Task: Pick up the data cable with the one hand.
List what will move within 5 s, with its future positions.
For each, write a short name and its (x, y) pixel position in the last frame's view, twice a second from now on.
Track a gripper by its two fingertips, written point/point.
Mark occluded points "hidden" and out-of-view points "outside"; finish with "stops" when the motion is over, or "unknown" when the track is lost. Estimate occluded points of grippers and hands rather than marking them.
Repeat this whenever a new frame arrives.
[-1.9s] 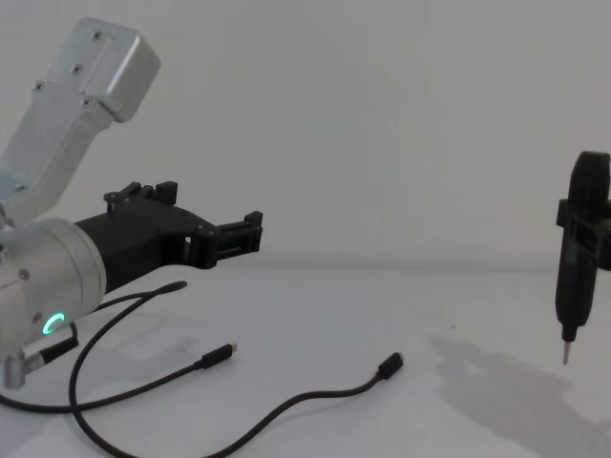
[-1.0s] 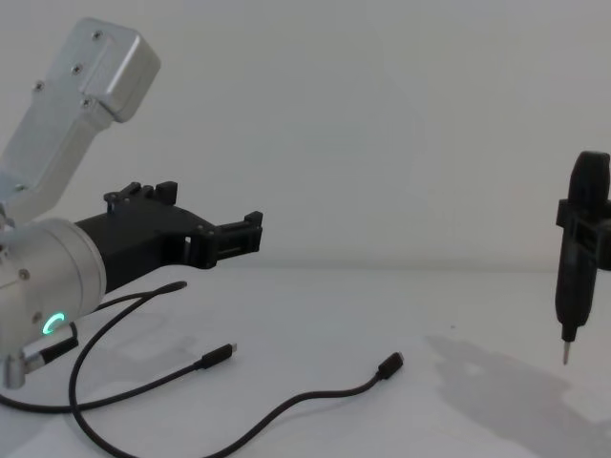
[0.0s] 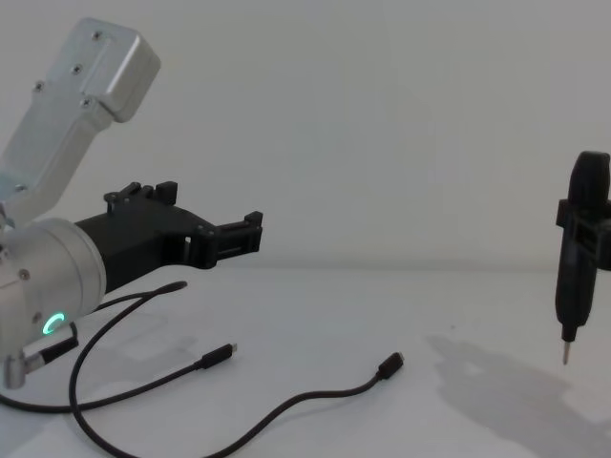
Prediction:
black tester pen: (580, 248) (580, 248) (580, 248) (580, 248) (580, 248) (580, 248) (580, 248) (559, 228) (526, 192) (501, 179) (476, 167)
left gripper: (255, 222)/(168, 192) (255, 222)/(168, 192) (255, 222)/(168, 192) (255, 222)/(168, 192) (255, 222)/(168, 192) (255, 222)/(168, 192) (255, 222)/(168, 192) (255, 222)/(168, 192) (255, 222)/(168, 192) (264, 228)/(179, 195) (273, 233)/(191, 198)
right gripper: (563, 213)/(601, 211) (563, 213)/(601, 211) (563, 213)/(601, 211) (563, 213)/(601, 211) (563, 213)/(601, 211) (563, 213)/(601, 211) (563, 213)/(601, 211) (540, 195)/(580, 192) (507, 160)/(547, 156) (482, 148)/(522, 144) (458, 136)/(496, 131)

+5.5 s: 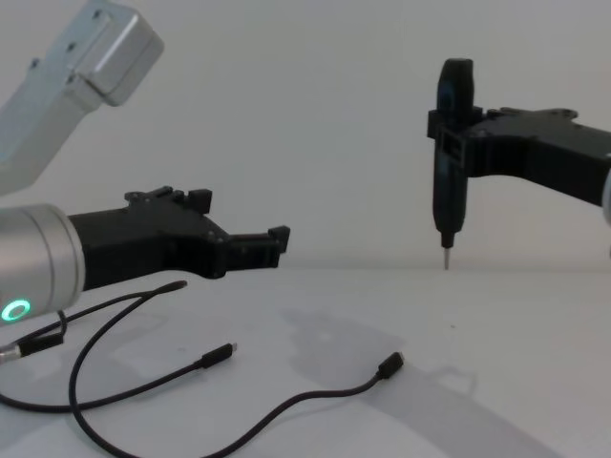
black tester pen: (452, 155) (439, 158) (426, 162) (422, 172) (418, 181) (418, 182) (418, 184) (418, 185) (418, 187) (415, 205) (411, 234)
left gripper: (282, 239)/(202, 200) (295, 281)/(223, 237) (309, 323)/(243, 274) (323, 359)/(260, 305) (333, 391)/(272, 333) (325, 407)/(268, 352) (318, 424)/(264, 370) (301, 412)/(272, 382) (288, 404)/(277, 390) stops
right gripper: (433, 124)/(471, 118) (421, 128)/(458, 124) (410, 133)/(446, 129) (406, 142)/(442, 139) (404, 150)/(439, 148) (404, 152)/(439, 150) (404, 154)/(439, 153) (403, 154)/(439, 153) (403, 156)/(439, 155) (400, 175)/(435, 174) (395, 204)/(430, 202)

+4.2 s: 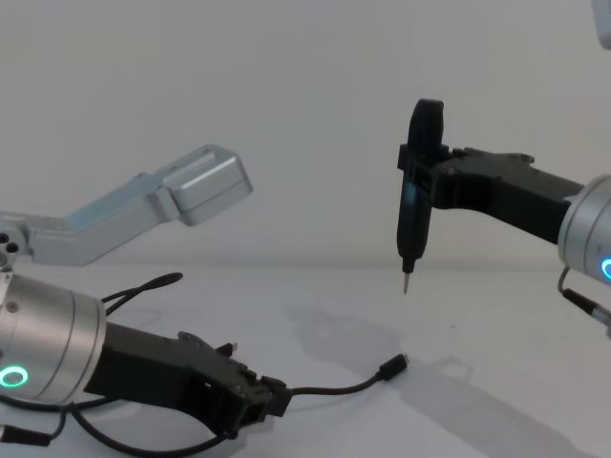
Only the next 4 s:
black tester pen: (418, 188) (413, 217) (412, 236) (416, 240) (414, 246) (409, 246) (406, 249) (404, 253) (404, 254)
right gripper: (403, 157)/(438, 156) (398, 187)/(433, 185) (396, 206)/(431, 204) (399, 212)/(433, 209) (398, 217)/(432, 213) (393, 215)/(427, 212) (390, 219)/(423, 216) (388, 222)/(421, 219) (387, 223)/(420, 219)

